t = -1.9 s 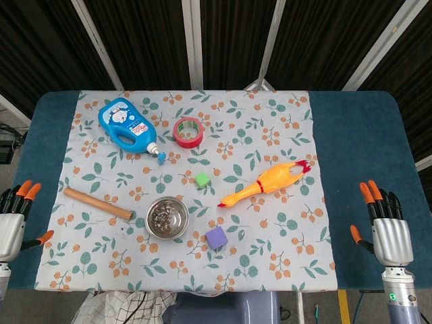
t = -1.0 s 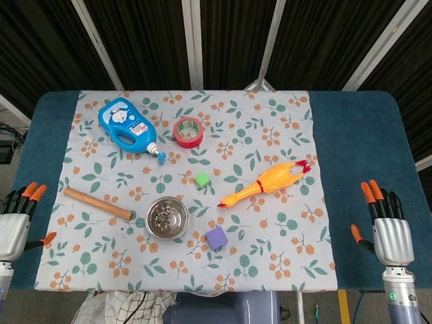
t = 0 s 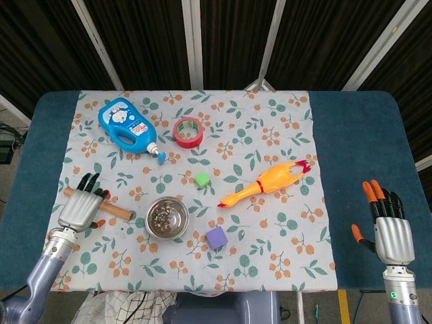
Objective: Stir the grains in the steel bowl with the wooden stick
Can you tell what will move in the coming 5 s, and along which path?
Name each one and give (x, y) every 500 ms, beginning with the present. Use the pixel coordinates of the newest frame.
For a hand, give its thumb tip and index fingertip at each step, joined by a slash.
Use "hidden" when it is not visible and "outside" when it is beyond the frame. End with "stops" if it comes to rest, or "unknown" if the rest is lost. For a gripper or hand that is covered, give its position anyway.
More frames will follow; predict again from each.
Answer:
wooden stick: (99, 204) (99, 204) (99, 204) (95, 213) (93, 222) (95, 213) (95, 192) (111, 178) (144, 196) (152, 200) (159, 200)
left robot hand: (105, 221)/(108, 194) (112, 221)/(117, 197) (117, 217)/(121, 199) (119, 220)/(121, 204) (119, 218)/(119, 203) (115, 209)/(111, 194) (112, 187)/(105, 173) (121, 179)/(111, 164) (146, 193)/(134, 174) (155, 200)/(149, 186) (161, 204)/(156, 191)

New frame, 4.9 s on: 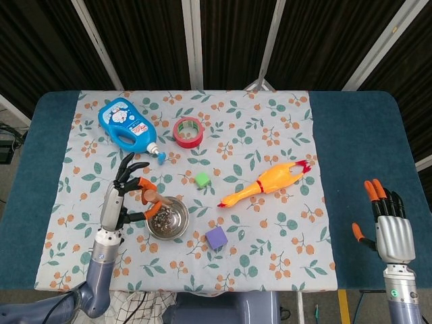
wooden stick: (159, 199) (160, 205) (159, 207) (159, 209) (159, 206) (160, 206) (159, 209) (159, 210) (157, 205) (144, 192) (111, 177)
left robot hand: (161, 202)/(156, 190) (163, 208)/(159, 196) (161, 209)/(157, 197) (161, 211)/(157, 198) (161, 209)/(157, 198) (162, 209)/(158, 197) (162, 211)/(158, 199) (161, 212)/(157, 200) (158, 208)/(154, 197) (146, 195)/(141, 184) (115, 180)/(109, 171)

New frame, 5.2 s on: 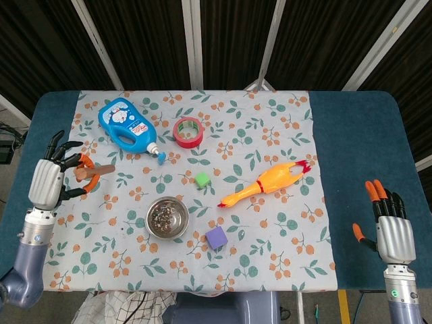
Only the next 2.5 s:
wooden stick: (95, 171) (71, 181) (66, 184) (81, 186) (99, 181) (129, 169)
left robot hand: (99, 175)/(92, 166) (75, 180)/(69, 171) (72, 184)/(67, 175) (89, 190)/(87, 175) (94, 190)/(91, 159) (94, 188)/(87, 154)

